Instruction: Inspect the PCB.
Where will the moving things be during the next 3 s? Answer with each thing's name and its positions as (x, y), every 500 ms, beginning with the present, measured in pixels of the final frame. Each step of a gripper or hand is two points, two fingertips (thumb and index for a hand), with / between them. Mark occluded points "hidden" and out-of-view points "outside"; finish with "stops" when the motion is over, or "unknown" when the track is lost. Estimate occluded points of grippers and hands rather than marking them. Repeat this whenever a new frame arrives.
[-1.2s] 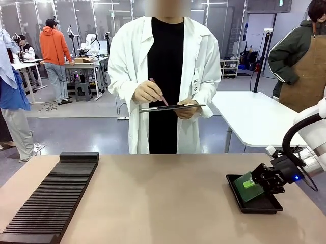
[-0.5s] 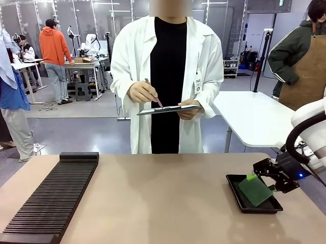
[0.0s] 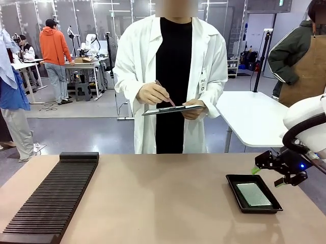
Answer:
hand on the left: (165, 96)/(169, 97) (169, 91)/(172, 95) (149, 88)/(154, 91) (138, 89)/(142, 93) (140, 93)/(144, 96) (146, 91)/(149, 96) (162, 101)/(156, 103)
hand on the right: (183, 104)/(181, 111) (194, 105)/(193, 114) (190, 103)/(187, 112) (183, 103)/(182, 112) (178, 106)/(177, 116) (172, 105)/(172, 113) (179, 104)/(174, 109)
robot's right gripper: (272, 184)/(252, 172) (273, 184)/(252, 171) (273, 184)/(252, 171) (273, 184)/(252, 171) (279, 179)/(259, 165) (324, 181)/(313, 156) outside

